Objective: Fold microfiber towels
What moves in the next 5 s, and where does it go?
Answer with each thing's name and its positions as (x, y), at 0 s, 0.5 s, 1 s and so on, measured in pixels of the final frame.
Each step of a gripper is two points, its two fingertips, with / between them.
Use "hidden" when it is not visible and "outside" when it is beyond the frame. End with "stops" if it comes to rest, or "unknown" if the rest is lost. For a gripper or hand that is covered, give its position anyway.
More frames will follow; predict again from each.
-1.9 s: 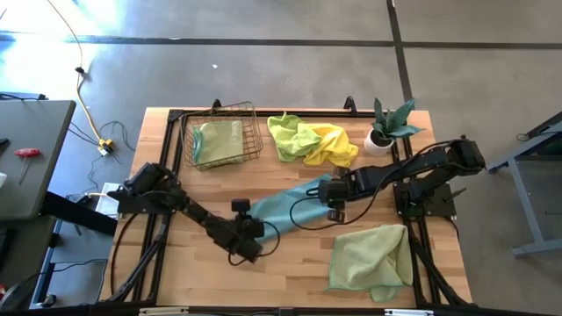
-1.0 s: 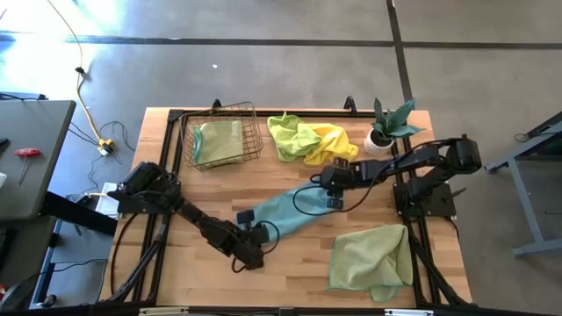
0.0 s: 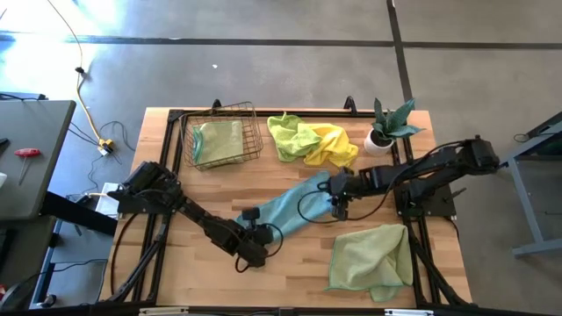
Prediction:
robot's left gripper: (267, 234)/(267, 234) (258, 221)/(258, 221) (263, 224)/(263, 224) (271, 225)/(271, 225) (265, 222)/(265, 222) (259, 231)/(259, 231) (267, 237)/(267, 237) (267, 235)/(267, 235) (264, 231)/(264, 231) (268, 228)/(268, 228) (269, 229)/(269, 229)
robot's right gripper: (328, 200)/(329, 194) (335, 203)/(336, 197) (333, 202)/(334, 196) (330, 201)/(332, 195) (327, 201)/(330, 195) (326, 201)/(328, 194) (322, 198)/(325, 191) (354, 190)/(360, 180) (351, 184)/(359, 176) (344, 183)/(352, 179) (340, 190)/(348, 185)

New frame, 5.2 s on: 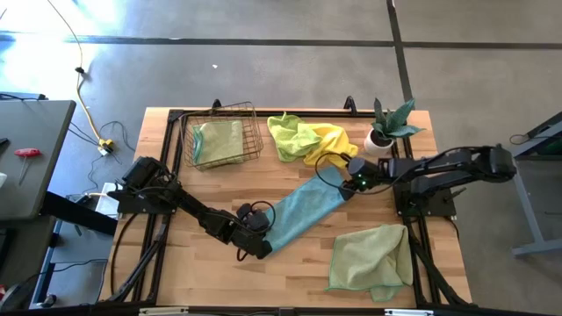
blue microfiber towel: (299, 211) (299, 211) (299, 212) (293, 216) (287, 221) (282, 224) (278, 226) (272, 229) (267, 232) stops
robot's left gripper: (269, 229)/(269, 229) (269, 229)/(269, 229) (272, 230)/(272, 230) (274, 229)/(274, 229) (273, 235)/(273, 235) (267, 249)/(267, 249) (254, 264)/(254, 264) (247, 274)/(247, 274) (247, 273)/(247, 273) (245, 261)/(245, 261) (244, 260)/(244, 260)
robot's right gripper: (339, 191)/(346, 187) (341, 193)/(344, 191) (345, 191)/(345, 191) (342, 189)/(342, 189) (322, 210)/(322, 210) (305, 216)/(305, 216) (285, 228)/(285, 228) (271, 233)/(271, 233) (264, 236)/(264, 236) (259, 235)/(259, 235) (257, 237)/(257, 237)

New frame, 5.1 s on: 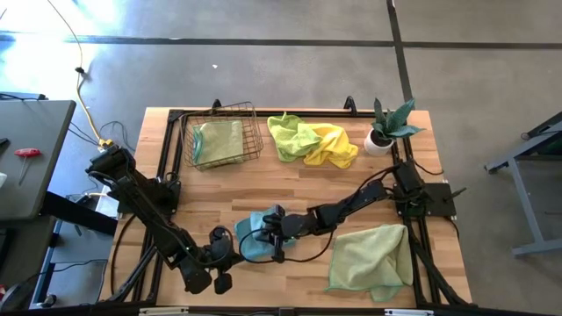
blue microfiber towel: (266, 233) (265, 233) (265, 232) (266, 231) (271, 229) (276, 226) (280, 224) stops
robot's left gripper: (244, 260)/(244, 260) (245, 260)/(245, 260) (245, 260)/(245, 260) (252, 247)/(252, 247) (260, 239)/(260, 239) (266, 240)/(266, 240) (256, 243)/(259, 248) (238, 233)/(244, 237) (246, 228)/(251, 230) (251, 223)/(257, 225) (252, 230)/(258, 232)
robot's right gripper: (257, 238)/(257, 237) (254, 246)/(254, 234) (258, 246)/(257, 234) (275, 235)/(276, 223) (288, 226)/(289, 214) (303, 215)/(304, 206) (322, 207)/(322, 199) (325, 194)/(327, 185) (315, 201)/(316, 193) stops

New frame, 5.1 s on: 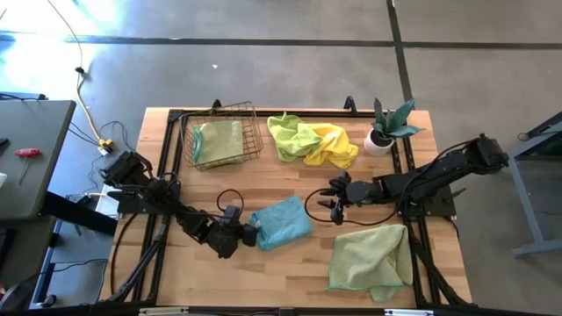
blue microfiber towel: (281, 223) (281, 223) (282, 223) (282, 223) (283, 223) (285, 214) (277, 190) (275, 156) (270, 118) (258, 122) (243, 128)
robot's left gripper: (253, 231)/(258, 233) (251, 236)/(259, 236) (256, 232)/(266, 231) (261, 229)/(269, 228) (266, 228)/(267, 228) (272, 219)/(272, 219) (275, 187)/(275, 187) (272, 151)/(272, 151) (265, 110)/(265, 110) (254, 114)/(255, 114) (223, 128)/(224, 128)

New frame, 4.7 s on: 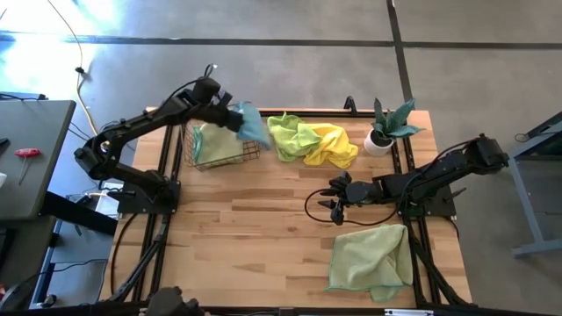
blue microfiber towel: (251, 126) (239, 130) (226, 134) (218, 137) (215, 139) (214, 140) (214, 140) (209, 130) stops
robot's left gripper: (244, 122)/(244, 122) (214, 128)/(215, 128) (203, 134)/(204, 134) (196, 139)/(196, 139) (199, 140)/(200, 141) (202, 129)/(209, 132) (201, 142)/(205, 145) (203, 145)/(206, 146) (212, 143)/(214, 144) (241, 153)/(243, 155) (264, 195)/(266, 198)

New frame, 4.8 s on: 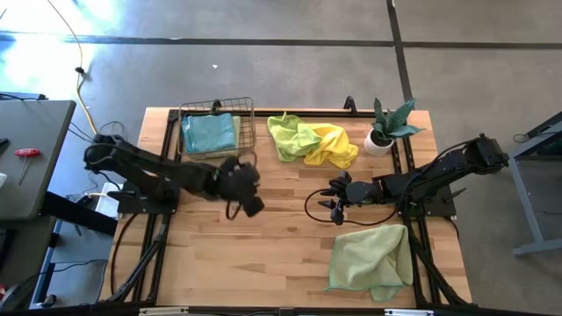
pale green microfiber towel: (372, 261) (372, 261) (372, 261) (371, 259) (361, 247) (364, 239) (366, 236) (372, 242) (363, 236) (351, 234) (339, 231)
robot's left gripper: (258, 180)/(259, 183) (279, 221)/(280, 224) (287, 230)/(288, 233) (287, 228)/(288, 231) (286, 231)/(287, 234) (287, 230)/(288, 233) (288, 225)/(289, 228) (288, 223)/(290, 226) (288, 223)/(289, 226) (288, 225)/(289, 228) (285, 238)/(283, 242)
robot's right gripper: (318, 202)/(320, 195) (318, 202)/(320, 194) (331, 234)/(333, 229) (362, 255)/(364, 249) (327, 213)/(328, 204) (358, 242)/(359, 235) (340, 218)/(341, 210) (373, 240)/(376, 234) (346, 227)/(347, 218) (315, 226)/(315, 217) (323, 241)/(322, 232)

